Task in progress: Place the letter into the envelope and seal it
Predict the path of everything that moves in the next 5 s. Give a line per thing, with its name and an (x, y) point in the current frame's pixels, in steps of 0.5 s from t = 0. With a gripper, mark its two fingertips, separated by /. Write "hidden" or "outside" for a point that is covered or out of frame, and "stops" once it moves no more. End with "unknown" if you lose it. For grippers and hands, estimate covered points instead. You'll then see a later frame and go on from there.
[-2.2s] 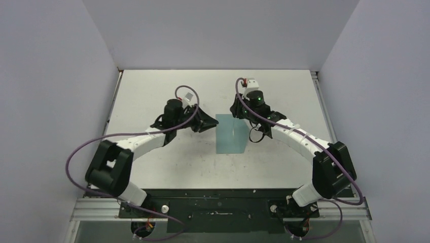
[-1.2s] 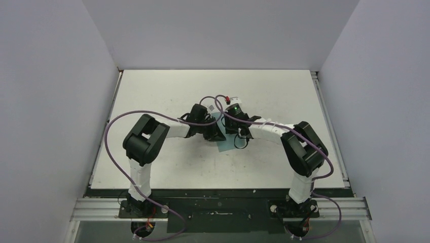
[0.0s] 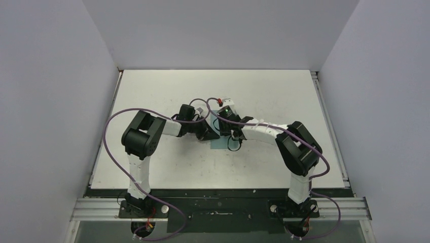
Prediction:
robot's left gripper: (218, 137)/(219, 137) (218, 137)/(219, 137) (218, 137)/(218, 137) (218, 137)/(218, 137) (218, 137)/(218, 137) (218, 137)/(218, 137) (218, 137)/(218, 136) (218, 137)/(218, 136) (218, 136)/(218, 136) (217, 135)/(218, 134) (215, 129)/(220, 124)
robot's right gripper: (223, 131)/(227, 130) (221, 124)/(225, 124) (224, 130)/(228, 130) (223, 124)/(227, 123) (224, 132)/(228, 131) (222, 130)/(226, 128) (226, 133)/(230, 132) (225, 134)/(229, 132) (228, 133)/(232, 132) (232, 125)/(236, 125) (263, 127)/(266, 130)

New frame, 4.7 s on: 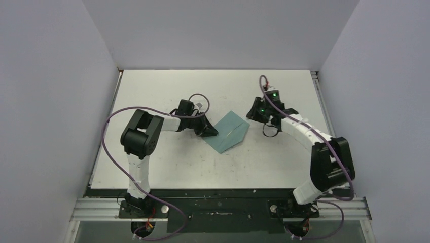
teal envelope: (226, 132) (226, 132) (226, 132) (226, 132) (226, 132) (219, 128) (214, 125) (212, 125) (211, 127) (213, 130) (214, 132)
green and white glue stick: (253, 119) (266, 128) (276, 134) hidden hidden hidden hidden hidden hidden hidden (276, 134)
robot's left gripper: (216, 134)/(217, 132) (213, 124)/(220, 117) (201, 125)/(213, 119) (201, 118)/(210, 115) (209, 133)/(212, 133) (210, 140)/(213, 139) (211, 140)/(213, 139) (208, 128)/(210, 127) (211, 107)/(213, 106) (212, 118)/(213, 117) (211, 119)/(212, 118)
robot's right gripper: (247, 116)/(251, 117) (266, 133)/(268, 136) (268, 128)/(270, 137) (266, 133)/(270, 140) (242, 140)/(244, 142) (230, 130)/(232, 132) (221, 126)/(225, 128) (215, 128)/(222, 127) (218, 130)/(224, 127) (220, 131)/(226, 128) (213, 127)/(217, 126)

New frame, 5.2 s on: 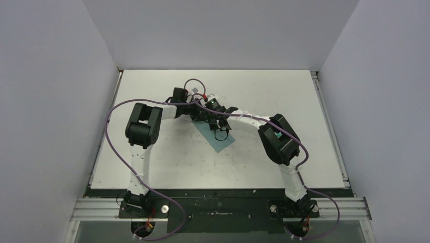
robot's right gripper: (213, 126)/(215, 126) (213, 127)/(214, 126) (213, 130)/(217, 128) (216, 131)/(219, 129) (229, 135)/(232, 134) (214, 125)/(217, 124) (212, 126)/(214, 125) (215, 131)/(217, 130) (222, 129)/(224, 129) (239, 129)/(242, 129) (214, 125)/(218, 124)

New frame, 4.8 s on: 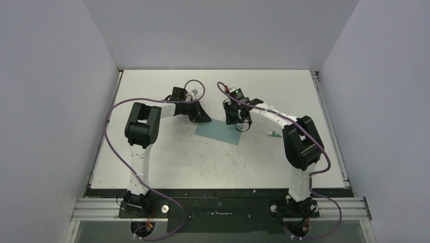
robot's left gripper: (209, 121)/(210, 120) (209, 121)/(210, 121) (209, 121)/(210, 121) (209, 121)/(210, 121) (209, 122)/(209, 121) (209, 122)/(209, 121) (207, 121)/(209, 119) (194, 106)/(206, 101) (174, 88)/(192, 84) (159, 93)/(177, 87) (170, 92)/(187, 87)
robot's right gripper: (227, 123)/(230, 123) (210, 125)/(211, 125) (211, 124)/(213, 124) (214, 127)/(215, 126) (220, 128)/(221, 128) (234, 125)/(235, 125) (239, 119)/(245, 119) (271, 116)/(287, 121) (271, 116)/(288, 119) (267, 124)/(284, 120) (274, 135)/(286, 128)

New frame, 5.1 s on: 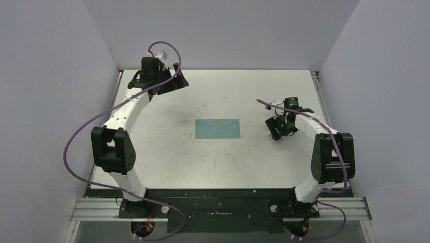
green and white glue stick: hidden hidden hidden hidden (265, 123) (247, 99) (251, 90) (250, 87) (245, 90) (240, 94) (238, 91)
robot's left gripper: (171, 89)/(188, 84) (173, 86)/(190, 81) (174, 84)/(190, 79) (172, 84)/(188, 79) (187, 85)/(202, 80) (211, 80)/(222, 78) (226, 81)/(232, 79) (235, 83)/(240, 82) (238, 90)/(241, 90) (239, 91)/(240, 91) (239, 84)/(241, 84)
robot's right gripper: (274, 138)/(284, 132) (273, 141)/(281, 135) (275, 141)/(280, 137) (275, 143)/(278, 141) (265, 127)/(268, 125) (244, 103)/(248, 101) (250, 92)/(253, 92) (242, 94)/(245, 95) (234, 98)/(236, 97) (233, 98)/(238, 97) (238, 94)/(240, 94)

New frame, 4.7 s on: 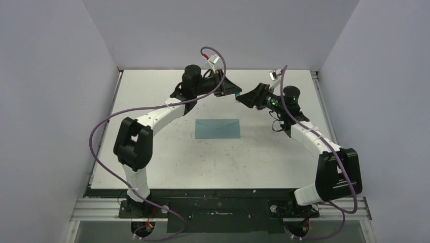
green and white glue stick: (238, 95) (238, 89) (237, 88) (234, 82) (230, 78) (225, 79) (223, 80) (225, 79) (227, 77) (225, 75) (220, 74)
robot's left gripper: (239, 90)/(241, 89) (239, 83)/(240, 82) (238, 81)/(239, 80) (236, 81)/(237, 80) (236, 83)/(237, 82) (228, 82)/(229, 81) (227, 85)/(228, 83) (229, 82)/(230, 80) (230, 79)/(232, 77) (231, 77)/(232, 76) (220, 78)/(222, 76)
robot's right gripper: (237, 98)/(244, 98) (237, 94)/(238, 94) (235, 93)/(236, 93) (233, 91)/(234, 91) (232, 89)/(232, 89) (223, 88)/(227, 86) (220, 93)/(232, 88) (236, 88)/(242, 94) (231, 84)/(230, 88) (229, 82)/(228, 83) (217, 82)/(221, 81)

